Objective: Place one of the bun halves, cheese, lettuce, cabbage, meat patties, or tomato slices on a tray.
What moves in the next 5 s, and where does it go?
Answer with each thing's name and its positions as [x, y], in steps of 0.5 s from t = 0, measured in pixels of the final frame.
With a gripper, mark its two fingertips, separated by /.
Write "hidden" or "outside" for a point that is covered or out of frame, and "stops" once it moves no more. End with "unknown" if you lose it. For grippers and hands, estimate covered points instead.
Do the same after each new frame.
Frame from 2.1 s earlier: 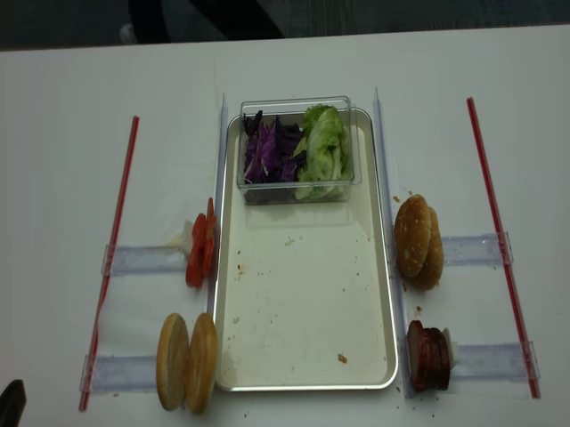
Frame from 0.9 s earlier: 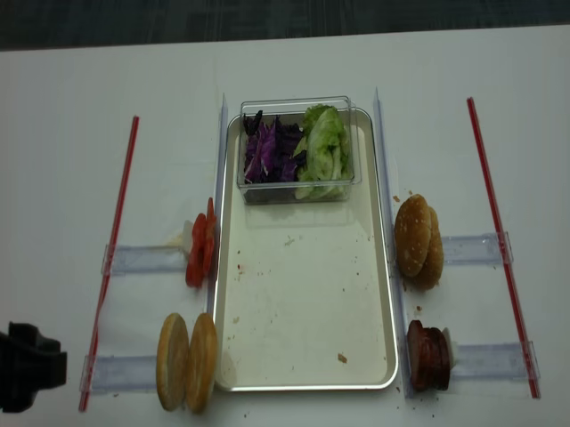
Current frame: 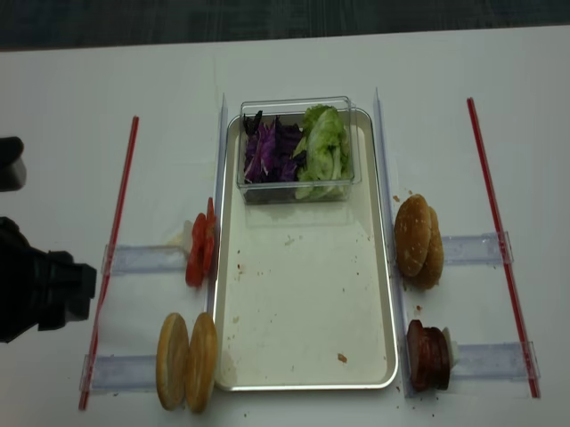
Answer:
plain bun half: [201, 363] [201, 363] [201, 363] [201, 363] [201, 363] [201, 363] [199, 363] [192, 363] [188, 366] [186, 369] [192, 331]
robot's left gripper: outside/[45, 303] [57, 327]/[110, 327] [115, 346]/[168, 349] [155, 362]/[207, 368] [180, 355]/[229, 361] [185, 359]/[231, 367] [177, 355]/[221, 362] [185, 358]/[202, 361] [177, 361]/[188, 363] [169, 363]/[179, 365] [182, 325]/[193, 326]

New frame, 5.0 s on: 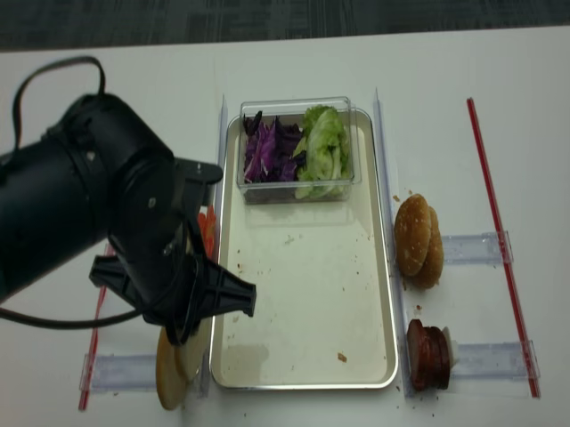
plain bun half: [192, 331] [218, 327] [251, 314] [282, 311] [301, 304] [299, 296] stops
robot's left gripper: [182, 325]/[193, 326] [221, 333]/[232, 334] [264, 301]/[274, 301] [305, 306]/[313, 306] [320, 297]/[328, 296] [315, 296]/[322, 294] [313, 294]/[320, 292] [313, 294]/[320, 292] [312, 295]/[319, 293] [311, 295]/[319, 293] [308, 297]/[322, 293]

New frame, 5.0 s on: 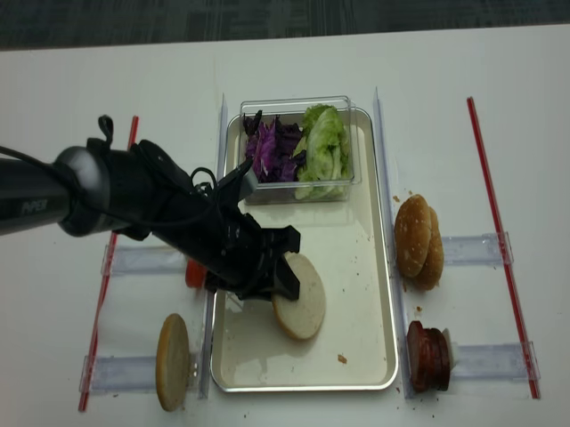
plain bun half: [298, 296] [298, 297] [298, 296] [301, 303] [304, 310] stops
robot's left gripper: [308, 297]/[322, 293] [305, 300]/[326, 293] [297, 299]/[318, 293] [278, 311]/[301, 307] [272, 299]/[295, 295] [248, 249]/[274, 249] [229, 179]/[256, 179] [136, 148]/[165, 148] [51, 152]/[82, 152] [0, 204]/[36, 203] outside

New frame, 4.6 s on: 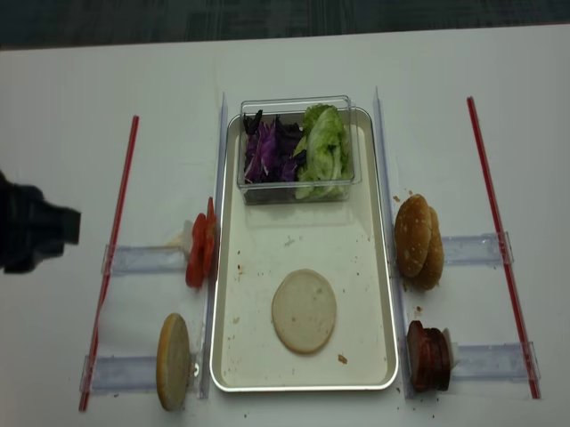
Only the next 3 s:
robot's left gripper: outside/[23, 233] outside outside outside outside outside outside

